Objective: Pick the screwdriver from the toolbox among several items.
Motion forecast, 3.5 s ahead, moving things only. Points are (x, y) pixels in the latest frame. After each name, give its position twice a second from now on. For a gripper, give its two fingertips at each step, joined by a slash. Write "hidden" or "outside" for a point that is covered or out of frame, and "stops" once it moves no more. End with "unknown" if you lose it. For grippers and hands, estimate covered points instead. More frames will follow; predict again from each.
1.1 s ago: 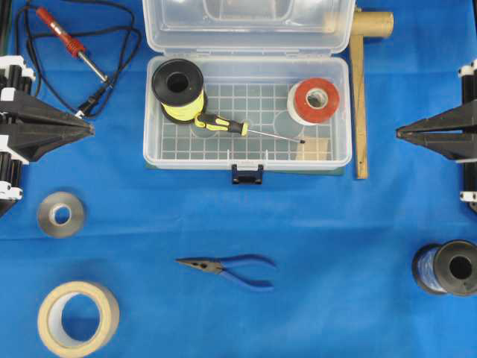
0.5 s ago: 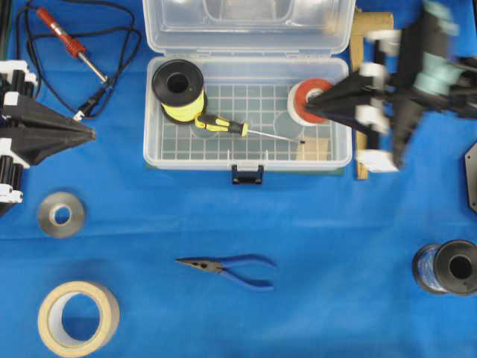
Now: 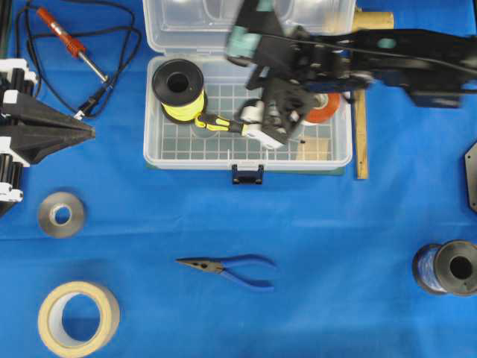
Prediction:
yellow and black screwdriver: (250, 129) (250, 126) (255, 117) (258, 136) (249, 199) (241, 238) stops
robot's right gripper: (234, 119)/(254, 83) (220, 136)/(238, 104) (225, 126)/(233, 111) (239, 121)/(248, 104) (223, 226)/(229, 206) (212, 244)/(216, 227) (214, 248)/(223, 206) (295, 205)/(301, 152)

